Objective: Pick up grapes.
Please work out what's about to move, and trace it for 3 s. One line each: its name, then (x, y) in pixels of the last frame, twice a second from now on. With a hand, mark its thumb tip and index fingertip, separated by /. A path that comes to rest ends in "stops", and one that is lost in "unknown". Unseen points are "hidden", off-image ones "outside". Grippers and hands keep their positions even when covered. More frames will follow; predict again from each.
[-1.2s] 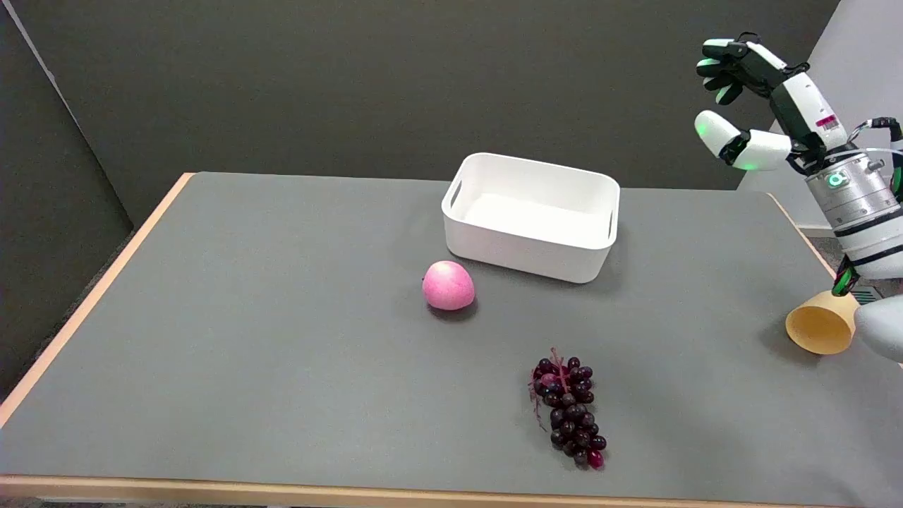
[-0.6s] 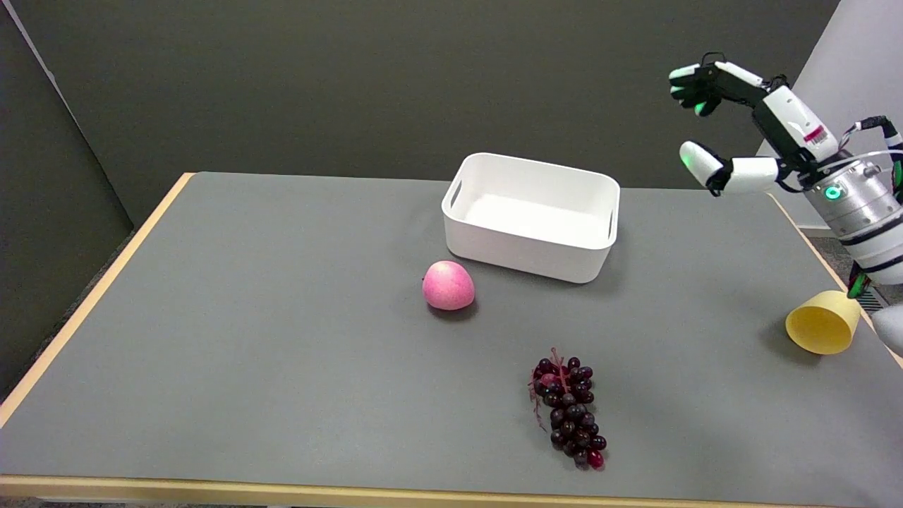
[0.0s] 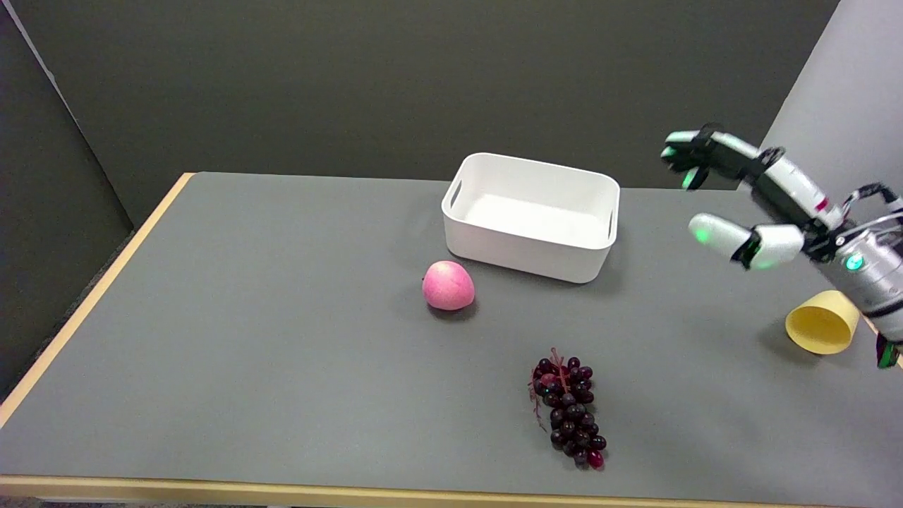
white five-fingered robot hand: (694, 224)/(667, 140) (656, 298)/(630, 205) (619, 372)/(593, 271) (596, 400)/(571, 296) (580, 415)/(555, 313) (570, 422)/(549, 332) (561, 429)/(544, 352)

